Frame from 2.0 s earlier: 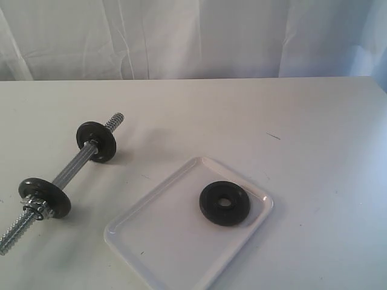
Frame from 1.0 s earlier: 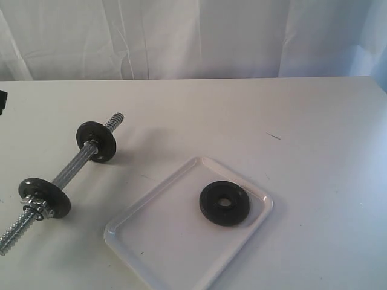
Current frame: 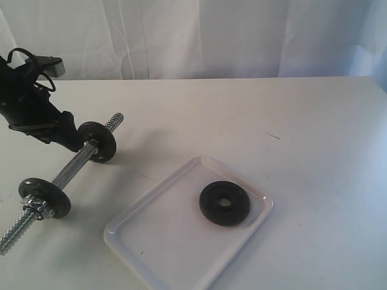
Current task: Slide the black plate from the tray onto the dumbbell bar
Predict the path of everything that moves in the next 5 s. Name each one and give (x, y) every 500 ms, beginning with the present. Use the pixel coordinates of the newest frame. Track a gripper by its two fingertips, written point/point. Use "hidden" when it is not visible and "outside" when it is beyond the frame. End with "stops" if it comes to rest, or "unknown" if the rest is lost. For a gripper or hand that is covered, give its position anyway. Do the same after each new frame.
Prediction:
dumbbell bar with black plates: (69, 172) (69, 172) (69, 172) (69, 172) (69, 172) (67, 172) (67, 170) (67, 164) (68, 167) (68, 171) (74, 177)
robot's left gripper: (53, 137)/(82, 148) (60, 157)/(88, 166) (77, 169)/(103, 181) (76, 168)/(103, 180) (76, 168)/(103, 180) (80, 170)/(100, 179) (84, 171)/(96, 176) (86, 158)/(97, 164) (83, 159)/(94, 166) (88, 159)/(98, 166) (101, 167)/(108, 176)

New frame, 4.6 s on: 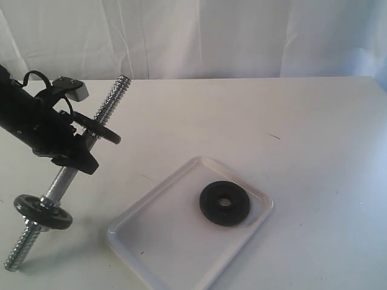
dumbbell bar with black plates: (68, 172) (76, 178) (80, 184) (83, 190) (83, 190) (83, 190) (83, 190) (81, 191) (78, 192) stops
robot's left gripper: (89, 161)/(98, 169) (102, 168)/(109, 177) (104, 179)/(107, 190) (110, 188)/(107, 202) (111, 189)/(107, 203) (111, 188)/(108, 202) (111, 188)/(108, 202) (108, 190)/(105, 204) (105, 191)/(102, 206) stops
robot's right gripper: outside outside outside (372, 105)/(372, 105) (309, 144)/(312, 143) (243, 170)/(275, 159) (236, 166)/(268, 157) (224, 161)/(278, 159) (209, 175)/(261, 174) (203, 185)/(254, 185) (200, 176)/(252, 180)

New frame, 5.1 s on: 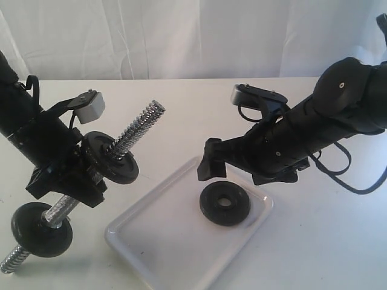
robot's right gripper: (200, 176)/(252, 181) (194, 177)/(246, 179) (194, 171)/(246, 169) (192, 193)/(244, 191) (202, 192)/(255, 187) (197, 202)/(250, 195) (198, 208)/(250, 202) (196, 207)/(248, 202) (195, 203)/(246, 198) (195, 203)/(246, 198) (196, 209)/(247, 204)

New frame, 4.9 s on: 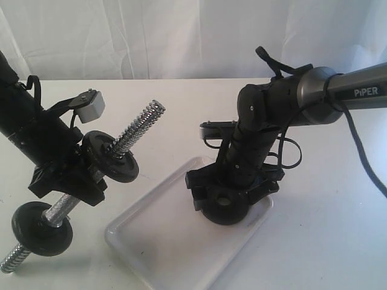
black weight plate: (224, 202) (222, 203) (217, 205) (213, 206) (209, 207) (206, 208) stops
robot's right gripper: (196, 209)/(247, 204) (200, 209)/(246, 207) (195, 214)/(238, 210) (191, 213)/(233, 209) (193, 222)/(232, 211) (198, 234)/(232, 215) (202, 188)/(234, 165) (178, 207)/(206, 180) (168, 203)/(206, 179) (160, 201)/(200, 180) (154, 207)/(197, 192)

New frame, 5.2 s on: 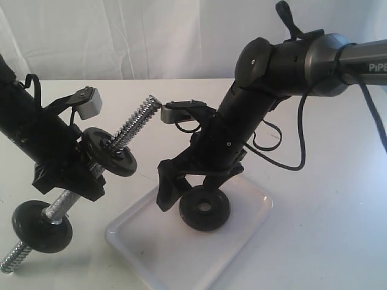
dumbbell bar with black plates: (77, 188) (76, 191) (78, 169) (59, 154) (55, 152) stops
robot's left gripper: (105, 186)/(103, 200) (104, 188)/(101, 203) (102, 160)/(105, 173) (76, 143)/(83, 153) stops
robot's right gripper: (159, 207)/(203, 192) (174, 203)/(214, 173) (170, 211)/(208, 177) (177, 212)/(212, 177) (179, 222)/(213, 187) (183, 229)/(219, 195) (185, 232)/(221, 198) (185, 231)/(221, 197) (184, 230)/(220, 197) (184, 226)/(218, 196) (189, 234)/(224, 204)

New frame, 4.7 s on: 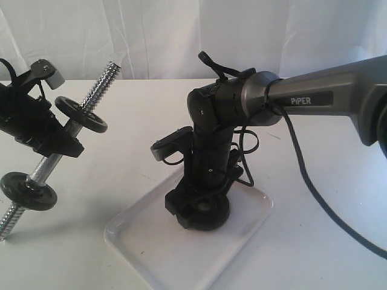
dumbbell bar with black plates: (56, 153) (56, 153) (56, 154) (59, 159) (71, 170) (84, 183) (87, 187) stops
black weight plate: (204, 208) (195, 204) (196, 182) (208, 131) (213, 102) (219, 89) (218, 92) (211, 98) (203, 105) (194, 111) (183, 119)
robot's left gripper: (76, 143)/(82, 153) (76, 143)/(82, 153) (76, 143)/(82, 153) (78, 148)/(84, 158) (98, 165)/(99, 178) (111, 181)/(107, 197) (113, 183)/(109, 199) (113, 183)/(109, 199) (113, 185)/(108, 201) stops
robot's right gripper: (184, 226)/(219, 197) (183, 229)/(218, 201) (175, 192)/(215, 171) (182, 129)/(225, 117) (189, 100)/(227, 104) (201, 77)/(230, 92) (200, 85)/(227, 99) (187, 90)/(217, 104) (168, 97)/(199, 109) (173, 106)/(204, 113) (158, 109)/(190, 116)

